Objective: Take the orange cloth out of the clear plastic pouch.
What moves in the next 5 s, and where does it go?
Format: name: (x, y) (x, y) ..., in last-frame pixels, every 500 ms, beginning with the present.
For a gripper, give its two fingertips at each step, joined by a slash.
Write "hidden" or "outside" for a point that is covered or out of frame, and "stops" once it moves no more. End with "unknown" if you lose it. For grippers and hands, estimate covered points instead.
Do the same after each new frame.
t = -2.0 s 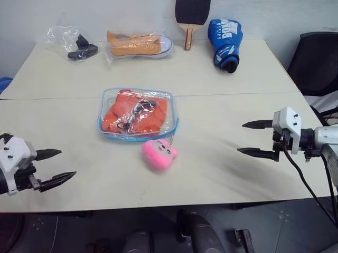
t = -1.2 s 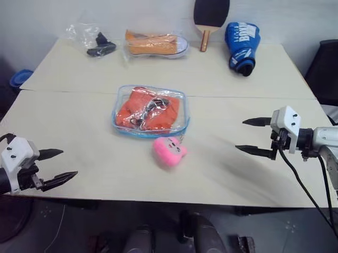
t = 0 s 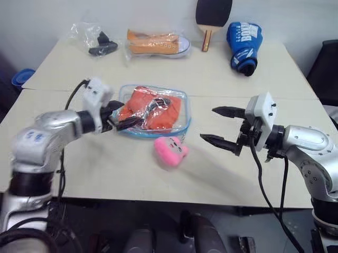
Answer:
clear pouch with blue trim: (152, 111) (151, 112) (148, 112) (150, 111) (149, 111) (150, 112) (152, 112) (152, 119) (145, 128) stops
orange cloth: (149, 110) (148, 110) (146, 111) (147, 110) (146, 110) (147, 110) (149, 111) (149, 116) (142, 125) stops
pink plush keychain: (171, 151) (170, 151) (167, 151) (168, 151) (168, 151) (169, 151) (170, 151) (170, 155) (172, 169) stops
grey lanyard in plastic wrapper: (151, 110) (151, 110) (129, 95) (51, 123) (45, 135) hidden hidden hidden (49, 135) stops
left gripper: (125, 104)/(144, 119) (141, 109)/(147, 118) (130, 99)/(128, 103) (55, 127)/(54, 131) (60, 138)/(59, 144) (96, 126)/(95, 139) (132, 114)/(130, 133) (128, 133)/(128, 136) (117, 143)/(116, 145) (121, 139)/(118, 163) (171, 148)/(161, 171)
right gripper: (212, 110)/(200, 135) (213, 112)/(200, 136) (208, 118)/(196, 143) (194, 125)/(189, 154) (193, 127)/(188, 157) (200, 129)/(193, 157) (207, 131)/(198, 157) (206, 133)/(198, 160) (205, 138)/(199, 167) (205, 138)/(199, 167) (210, 140)/(203, 168)

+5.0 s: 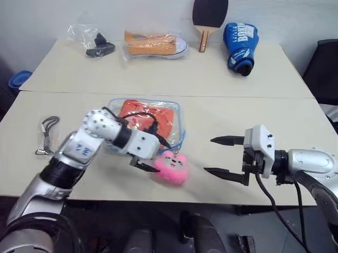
clear pouch with blue trim: (145, 126) (146, 126) (144, 126) (142, 126) (142, 126) (150, 128) (160, 133) (163, 134) (163, 134) (166, 134) (168, 133)
orange cloth: (142, 124) (142, 124) (140, 124) (139, 124) (140, 124) (148, 126) (158, 131) (161, 132) (162, 132) (164, 132) (166, 131)
pink plush keychain: (170, 168) (171, 171) (163, 169) (155, 168) (152, 168) (128, 159) (94, 145) (96, 146) (97, 147) stops
left gripper: (171, 148)/(161, 171) (171, 168)/(163, 179) (162, 167)/(156, 175) (152, 167)/(149, 171) (149, 166)/(146, 170) (124, 156)/(121, 161) (89, 142)/(87, 146) (90, 141)/(91, 153) (100, 134)/(102, 158) (122, 128)/(120, 150) (137, 137)/(135, 148)
right gripper: (210, 140)/(203, 168) (206, 138)/(199, 164) (190, 136)/(186, 157) (174, 134)/(173, 150) (173, 142)/(174, 147) (181, 148)/(182, 150) (195, 154)/(196, 156) (198, 150)/(199, 163) (201, 140)/(199, 170) (205, 137)/(198, 167) (206, 141)/(198, 170)

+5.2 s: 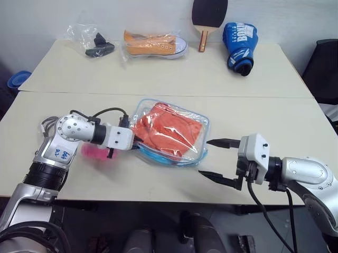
clear pouch with blue trim: (168, 133) (173, 131) (179, 128) (186, 125) (187, 125) (187, 125) (188, 124) (192, 123) (194, 123) (183, 117) (167, 108)
orange cloth: (167, 131) (171, 129) (177, 125) (183, 122) (183, 122) (183, 121) (185, 121) (196, 135) (214, 156) (247, 157) (271, 137)
pink plush keychain: (99, 146) (107, 146) (118, 147) (128, 147) (131, 147) (132, 146) (133, 146) (139, 146) (140, 145) (130, 143) (122, 142)
left gripper: (144, 141)/(140, 148) (153, 140)/(152, 143) (166, 136)/(165, 138) (178, 131)/(177, 134) (182, 130)/(181, 133) (183, 128)/(182, 131) (183, 127)/(182, 129) (181, 129)/(180, 132) (177, 129)/(176, 131) (164, 122)/(163, 124) (154, 119)/(152, 121)
right gripper: (206, 142)/(198, 171) (201, 139)/(191, 163) (195, 137)/(183, 154) (189, 134)/(174, 145) (189, 127)/(172, 142) (182, 124)/(171, 134) (179, 129)/(175, 133) (192, 142)/(190, 145) (219, 156)/(218, 159) (258, 156)/(258, 158) (280, 145)/(274, 155)

